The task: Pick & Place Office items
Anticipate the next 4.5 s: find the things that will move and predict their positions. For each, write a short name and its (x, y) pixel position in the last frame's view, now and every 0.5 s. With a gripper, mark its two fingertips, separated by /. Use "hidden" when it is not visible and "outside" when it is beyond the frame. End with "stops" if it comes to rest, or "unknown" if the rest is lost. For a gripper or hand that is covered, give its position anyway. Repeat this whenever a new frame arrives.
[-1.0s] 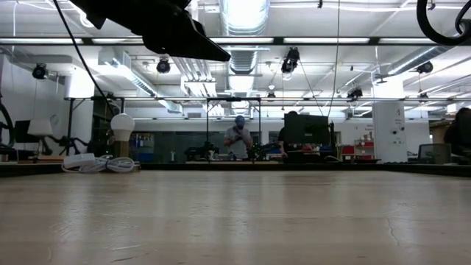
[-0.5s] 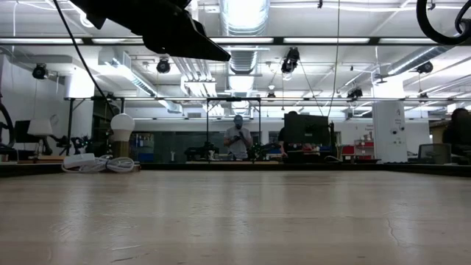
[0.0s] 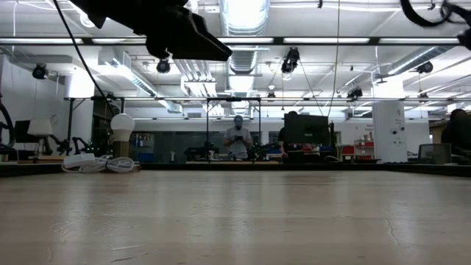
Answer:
robot's left gripper: (231, 52)/(227, 57) (212, 29)/(207, 25) outside outside (142, 6)/outside (134, 29)/(120, 14) (128, 53)/(124, 44) (123, 73)/(125, 67) (122, 74)/(115, 66) (120, 76)/(111, 67)
robot's right gripper: outside outside outside outside outside outside (396, 8)/(370, 41) (415, 12)/(384, 46) (414, 22)/(388, 50) (416, 19)/(389, 48)

